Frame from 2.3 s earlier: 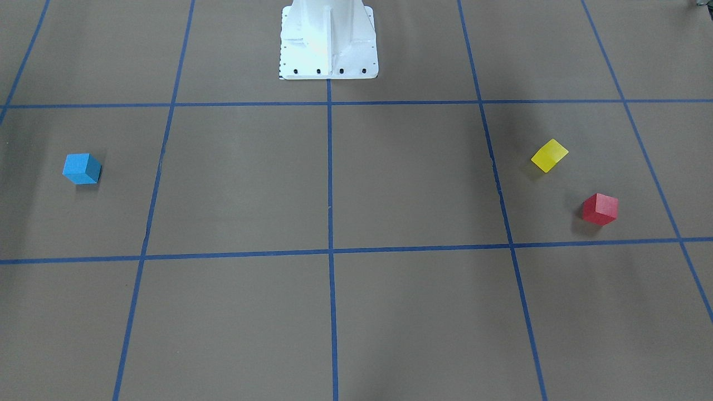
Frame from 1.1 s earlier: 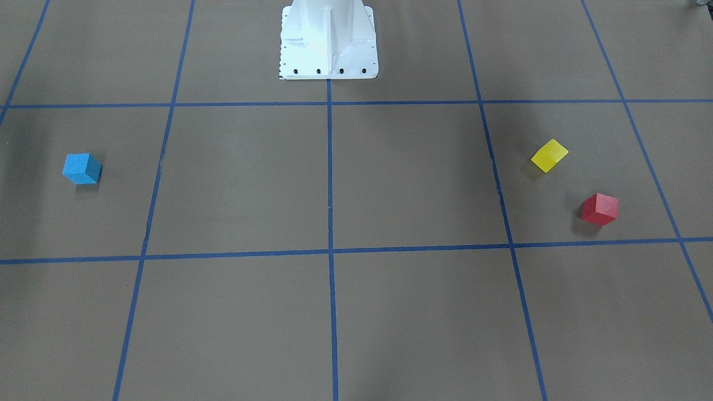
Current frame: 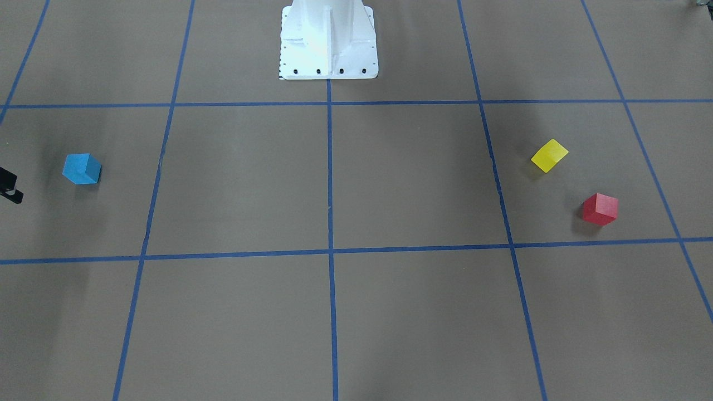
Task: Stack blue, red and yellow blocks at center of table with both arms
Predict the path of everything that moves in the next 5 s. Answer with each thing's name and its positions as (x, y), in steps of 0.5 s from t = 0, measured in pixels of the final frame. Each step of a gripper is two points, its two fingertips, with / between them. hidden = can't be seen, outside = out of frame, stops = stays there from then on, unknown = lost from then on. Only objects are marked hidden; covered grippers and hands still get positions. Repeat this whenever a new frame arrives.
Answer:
blue block: (81, 168) (81, 168) (81, 168) (81, 168) (80, 169) (79, 170) (86, 169) (141, 181) (257, 209) (312, 214) (324, 212)
robot's right gripper: (38, 197)/outside (78, 190)/(35, 196) (89, 187)/(47, 194) (95, 180)/(54, 187) (93, 170)/(53, 177) (92, 170)/(63, 175) (98, 167)/(75, 171) (170, 185)/(144, 188) (278, 210)/(253, 212) (326, 212)/(303, 213) (338, 209)/(316, 211)

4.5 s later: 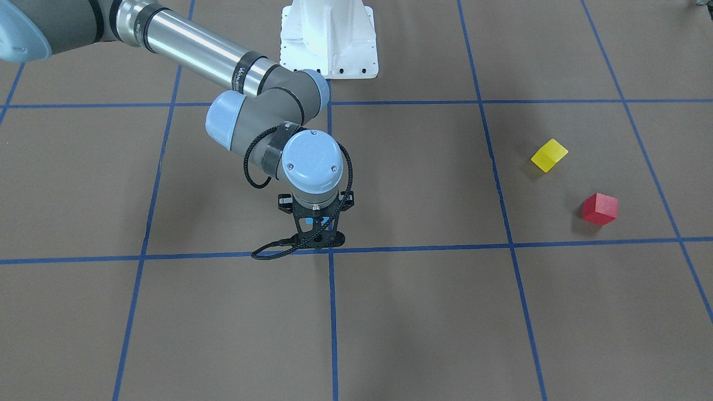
blue block: (315, 214) (324, 211) (329, 209) stops
robot's left gripper: outside outside outside outside outside (709, 144)/(667, 150) (659, 169)/(616, 167) (642, 193)/(599, 181) (643, 207)/(601, 195) (643, 213)/(602, 201) (642, 214)/(601, 203)
robot's right gripper: (327, 212)/(304, 213) (338, 209)/(316, 211) (342, 210)/(320, 211) (352, 210)/(312, 212) (310, 227)/(265, 229) (190, 247)/(139, 254) (93, 260)/(37, 272) (68, 261)/(12, 274) (63, 259)/(8, 272) stops

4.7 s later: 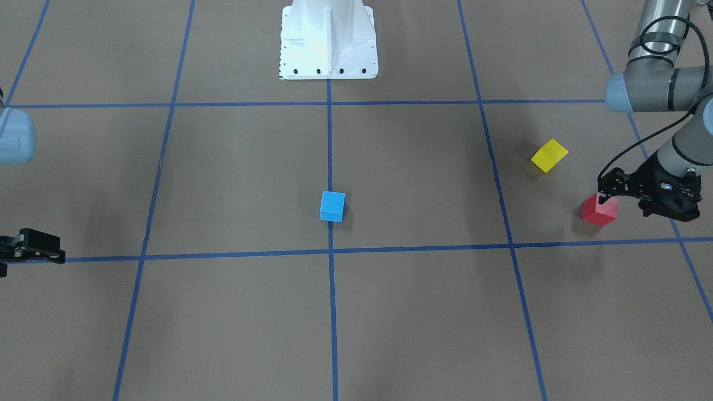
red block: (599, 209) (599, 209) (599, 209) (598, 207) (593, 200) (588, 193) (552, 189) (469, 191) (397, 193) (359, 195) (340, 195)
robot's left gripper: (643, 214)/(602, 202) (640, 214)/(599, 204) (632, 214)/(592, 204) (623, 216)/(585, 205) (614, 218)/(587, 210) (601, 205)/(580, 198) (580, 194)/(555, 189) (492, 187)/(466, 187) (401, 200)/(375, 201) (359, 206)/(334, 206) (350, 204)/(326, 202)
robot's right gripper: (61, 259)/(7, 271) (60, 258)/(6, 271) (59, 258)/(5, 271) (59, 258)/(5, 270) (57, 258)/(3, 270) (24, 261)/outside outside outside outside outside outside

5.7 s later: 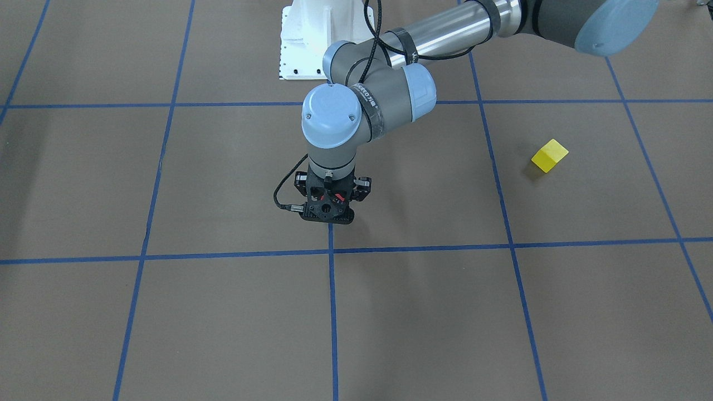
robot's left gripper: (345, 203)/(322, 201) (345, 204)/(321, 201) (348, 204)/(320, 202) (352, 203)/(310, 200) (408, 182)/(363, 177) (531, 141)/(487, 136) (577, 114)/(537, 118) (575, 130)/(545, 143) (568, 134)/(539, 148) (568, 137)/(538, 151) (567, 142)/(537, 156)

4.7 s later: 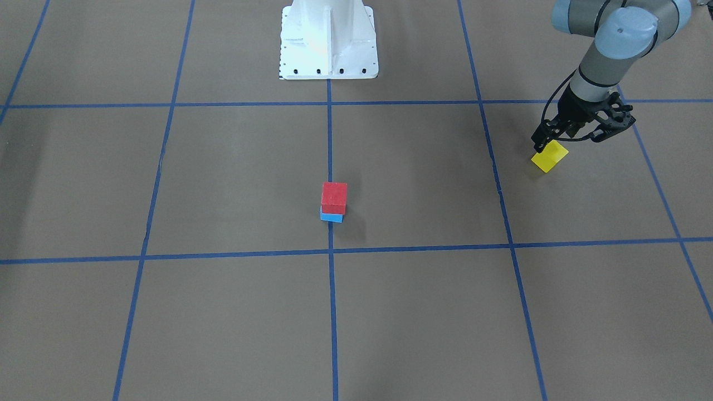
yellow block: (549, 156) (549, 156) (549, 156) (549, 156) (550, 157) (515, 153) (466, 147) (418, 142) (369, 155) (341, 166) (338, 175)
robot's left gripper: (568, 138)/(538, 152) (565, 144)/(536, 158) (566, 147)/(536, 161) (565, 149)/(535, 163) (561, 153)/(538, 164) (557, 140)/(537, 147) (523, 125)/(498, 129) (430, 144)/(402, 143) (365, 164)/(338, 163) (352, 180)/(325, 179) (350, 184)/(324, 183)

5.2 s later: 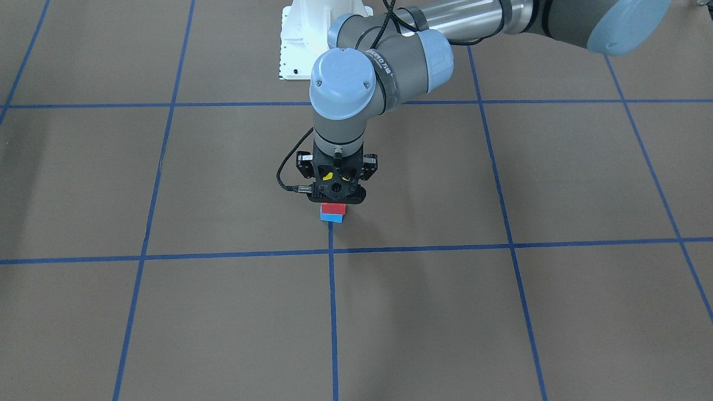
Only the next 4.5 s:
robot's left gripper: (349, 184)/(323, 183) (348, 186)/(322, 184) (351, 185)/(320, 184) (356, 183)/(313, 183) (402, 167)/(354, 166) (589, 156)/(538, 150) outside/(695, 140) outside stops

